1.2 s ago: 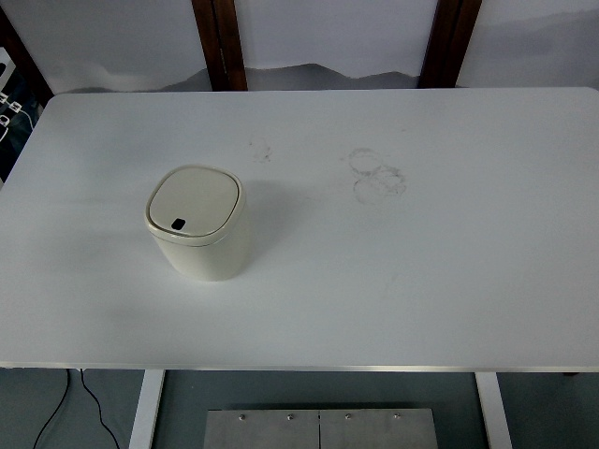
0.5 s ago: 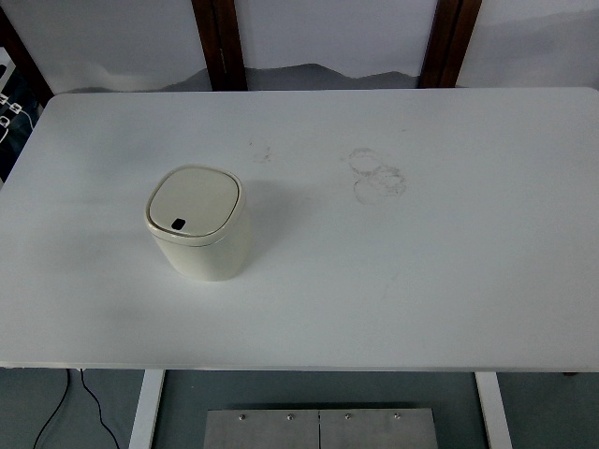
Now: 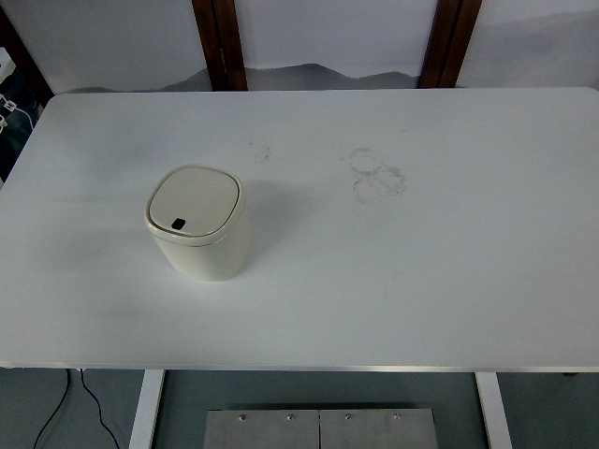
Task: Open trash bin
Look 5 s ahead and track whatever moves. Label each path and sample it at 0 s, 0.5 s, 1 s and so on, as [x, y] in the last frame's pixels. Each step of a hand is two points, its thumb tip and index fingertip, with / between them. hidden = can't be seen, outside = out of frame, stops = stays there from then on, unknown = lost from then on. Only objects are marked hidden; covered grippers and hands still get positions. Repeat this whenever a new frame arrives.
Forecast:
black and white robot hand: outside outside outside outside [165, 122]/[185, 49] [164, 159]/[204, 83] [159, 200]/[215, 126] [152, 230]/[207, 162] [150, 252]/[203, 188] [155, 259]/[206, 196] [161, 261]/[211, 198]

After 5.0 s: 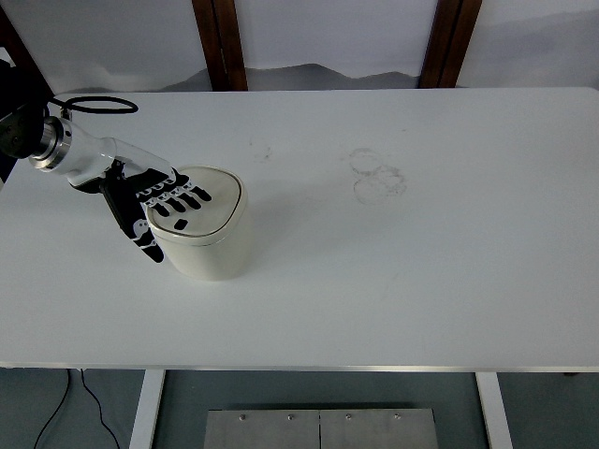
cream trash bin lid: [196, 202] [196, 202] [195, 199] [193, 161] [202, 152] stops
black and white robot hand: [161, 261]/[211, 198] [162, 262]/[211, 200] [159, 251]/[208, 189] [167, 188]/[213, 121] [176, 93]/[212, 16] outside outside outside outside outside outside

